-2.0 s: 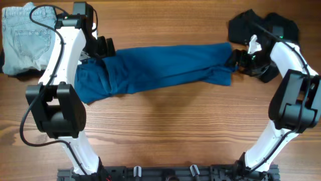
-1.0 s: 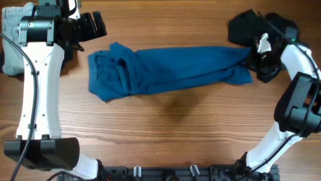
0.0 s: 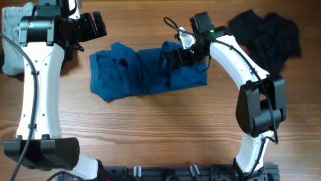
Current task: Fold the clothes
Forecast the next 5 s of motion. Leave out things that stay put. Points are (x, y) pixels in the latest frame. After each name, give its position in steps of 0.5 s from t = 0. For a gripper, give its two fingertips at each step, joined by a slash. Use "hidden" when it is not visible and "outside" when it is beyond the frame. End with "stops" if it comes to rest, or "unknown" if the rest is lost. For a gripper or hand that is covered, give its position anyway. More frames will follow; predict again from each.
blue shirt: (146, 71) (146, 71) (146, 71) (146, 71) (146, 71) (146, 71) (144, 69) (141, 67) (144, 66) (154, 67) (160, 67)
robot's left gripper: (77, 34)/(104, 26) (86, 50)/(111, 42) (80, 68)/(99, 56) (91, 75)/(101, 69) (91, 74)/(100, 69) (99, 72)/(99, 72) (80, 53)/(80, 53) (92, 42)/(92, 42) (127, 34)/(127, 34) (185, 44)/(185, 44) (188, 40)/(208, 45)
robot's right gripper: (167, 66)/(183, 63) (180, 51)/(198, 49) (193, 48)/(212, 47) (194, 49)/(213, 47) (194, 48)/(213, 47) (194, 49)/(214, 48) (200, 55)/(201, 55) (183, 67)/(183, 67) (183, 69)/(183, 69) (183, 69)/(183, 69) (197, 56)/(202, 60)

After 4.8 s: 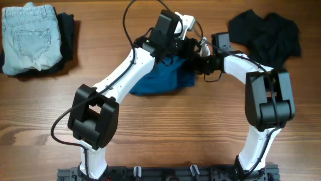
blue shirt: (160, 67) (160, 67) (160, 67) (160, 67) (160, 67) (160, 67) (160, 67) (162, 67) (166, 67) (169, 66) (171, 67)
robot's left gripper: (191, 45)/(201, 48) (172, 30)/(193, 31) (104, 33)/(124, 22) (104, 34)/(124, 22) (104, 34)/(124, 23) (104, 34)/(124, 23) (104, 34)/(124, 23) (104, 35)/(124, 24) (104, 36)/(124, 25) stops
robot's right gripper: (184, 68)/(184, 68) (197, 51)/(203, 56) (175, 72)/(178, 73) (174, 77)/(179, 78) (169, 78)/(173, 79) (178, 75)/(179, 75) (196, 63)/(203, 65) (173, 66)/(184, 68) (178, 60)/(179, 60) (204, 52)/(204, 52) (205, 57)/(221, 64)

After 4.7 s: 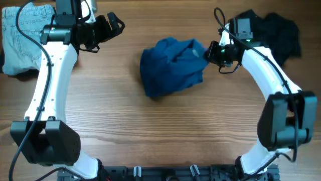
blue shirt: (171, 66) (171, 67) (171, 68) (171, 68) (168, 67) (157, 65) stops
robot's left gripper: (104, 36)/(124, 25) (103, 38)/(124, 27) (121, 40)/(142, 33) (164, 74)/(168, 73) (155, 86)/(157, 86) (113, 54)/(116, 53) (114, 46)/(132, 43) (167, 60)/(188, 70) (170, 70)/(188, 82) (169, 75)/(183, 86) (174, 79)/(174, 80)
robot's right gripper: (204, 56)/(209, 58) (205, 53)/(219, 58) (207, 49)/(224, 53) (225, 36)/(244, 41) (225, 36)/(244, 42) (225, 37)/(244, 43) (226, 36)/(245, 42) (248, 31)/(267, 40) stops

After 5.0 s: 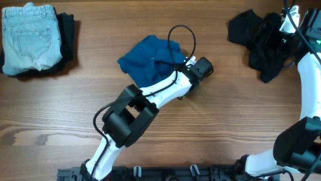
blue shirt: (156, 65) (122, 43) (83, 18) hidden (34, 2) (22, 3) (18, 3) (33, 7) (38, 26) stops
robot's left gripper: (174, 79)/(174, 80) (133, 48)/(133, 48) outside outside outside outside outside (26, 5)/(27, 5) (46, 42)/(58, 56) (34, 27)/(60, 31) (44, 15)/(44, 15)
robot's right gripper: (249, 30)/(267, 38) (249, 29)/(267, 38) (249, 29)/(267, 38) (248, 30)/(266, 40) (247, 34)/(265, 44) (245, 34)/(262, 45) (244, 33)/(260, 44) (245, 33)/(260, 44) (245, 30)/(261, 41) stops

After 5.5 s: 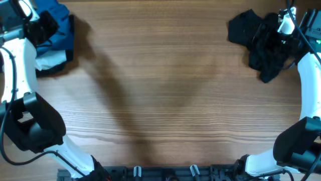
robot's left gripper: (58, 23)/(58, 23) (55, 38)/(72, 29) (64, 69)/(94, 60) (68, 69)/(99, 59) (70, 69)/(100, 59) (52, 56)/(80, 48) (78, 94)/(102, 92) (81, 97)/(104, 95) stops
robot's right gripper: (245, 31)/(262, 41) (274, 32)/(303, 38) (298, 50)/outside (288, 50)/outside (276, 55)/(305, 62) (275, 55)/(304, 62) (275, 55)/(304, 62) (275, 55)/(304, 62) (275, 55)/(304, 62) (282, 59)/outside (249, 73)/(277, 74)

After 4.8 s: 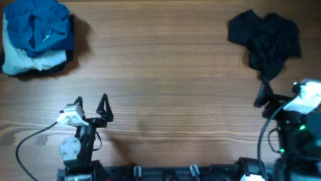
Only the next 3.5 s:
robot's right gripper: (264, 78)/(298, 84) (230, 86)/(256, 83) (227, 95)/(254, 91) stops

